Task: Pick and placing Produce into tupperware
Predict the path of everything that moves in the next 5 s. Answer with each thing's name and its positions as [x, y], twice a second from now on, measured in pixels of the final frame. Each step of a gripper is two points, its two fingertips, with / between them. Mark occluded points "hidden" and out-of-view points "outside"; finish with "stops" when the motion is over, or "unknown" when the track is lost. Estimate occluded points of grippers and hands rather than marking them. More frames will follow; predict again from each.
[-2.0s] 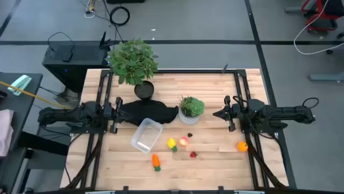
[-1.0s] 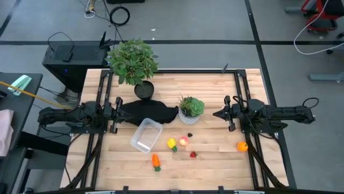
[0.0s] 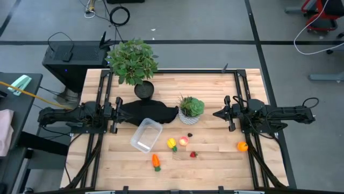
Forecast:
robot's left gripper: [133, 116]/[133, 117] [133, 116]/[133, 117] [133, 116]/[133, 117] [133, 116]/[133, 117] [133, 116]/[133, 117] [133, 116]/[133, 117] [133, 115]/[133, 116] [121, 107]/[121, 108] [111, 102]/[110, 104] [128, 109]/[127, 111] [140, 112]/[139, 114]
robot's right gripper: [213, 115]/[212, 114] [213, 115]/[212, 114] [213, 115]/[212, 114] [213, 115]/[212, 114] [214, 112]/[214, 112] [226, 92]/[225, 92] [224, 90]/[224, 89] [198, 97]/[198, 97] [202, 87]/[202, 87] [209, 105]/[209, 105] [234, 138]/[234, 138]

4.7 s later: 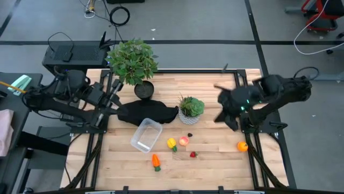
orange: [242, 147] [242, 147] [242, 147] hidden hidden hidden hidden hidden hidden [197, 136] [170, 126]
robot's left gripper: [131, 111]/[129, 114] [145, 114]/[144, 117] [153, 117]/[152, 119] [154, 116]/[153, 119] [154, 116]/[153, 119] [154, 116]/[153, 119] [154, 116]/[153, 119] [154, 116]/[153, 119] [154, 116]/[153, 119] [154, 116]/[153, 119] [144, 112]/[143, 115]
robot's right gripper: [216, 123]/[216, 123] [244, 145]/[244, 144] [252, 153]/[250, 148] [248, 155]/[243, 141] [244, 153]/[242, 140] [245, 154]/[244, 141] [245, 153]/[245, 143] [243, 153]/[242, 144] [224, 154]/[224, 145] [193, 137]/[192, 127] [169, 133]/[168, 123]

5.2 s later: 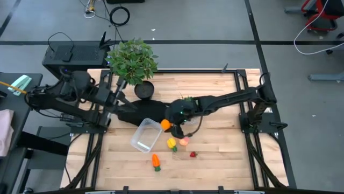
orange: [166, 124] [153, 122] [143, 124] [146, 129] [151, 131] [153, 130] [154, 130] [154, 130] [154, 134] [154, 132] [154, 131]
robot's right gripper: [164, 132]/[164, 123] [151, 129]/[150, 120] [142, 131]/[142, 122] [146, 136]/[146, 127] [151, 135]/[150, 126] [152, 135]/[151, 126] [153, 135]/[152, 126] [152, 135]/[150, 125] [153, 135]/[152, 125] [179, 140]/[178, 129] [196, 156]/[199, 147]

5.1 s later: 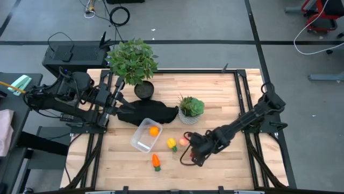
red strawberry: [193, 155] [193, 155] [193, 155] [193, 155] [193, 155] [193, 155] [193, 155] [189, 152] [170, 141] [156, 132] [151, 130]
robot's right gripper: [196, 155]/[200, 147] [194, 155]/[198, 147] [196, 157]/[198, 148] [197, 156]/[199, 148] [198, 157]/[199, 150] [198, 157]/[198, 151] [198, 157]/[198, 154] [198, 157]/[198, 157] [171, 137]/[172, 137] [160, 134]/[160, 134] [155, 132]/[155, 132]

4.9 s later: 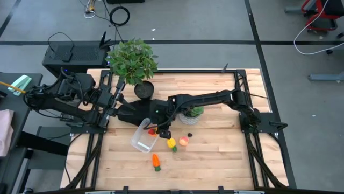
red strawberry: [152, 131] [147, 123] [148, 124] [149, 124] [150, 127] [150, 129] [151, 130] [150, 132] [145, 137] [141, 140] [141, 140]
robot's right gripper: [157, 133]/[157, 133] [152, 126]/[152, 126] [153, 129]/[153, 129] [155, 128]/[155, 128] [155, 131]/[155, 131] [155, 131]/[155, 131] [155, 132]/[155, 131] [155, 132]/[155, 131] [157, 134]/[158, 131] [177, 138]/[177, 135] [197, 143]/[199, 141]

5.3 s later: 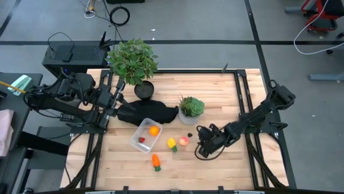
dark blackberry: [190, 135] [190, 135] [190, 135] [190, 135] hidden hidden hidden [169, 128] [162, 127] [150, 124] [148, 128]
robot's right gripper: [198, 143]/[200, 139] [192, 139]/[195, 131] [190, 137]/[192, 131] [188, 139]/[190, 133] [188, 141]/[190, 134] [187, 140]/[188, 136] [185, 142]/[185, 138] [173, 138]/[173, 134] [161, 127]/[161, 122] [150, 129]/[149, 124] [148, 132]/[147, 128]

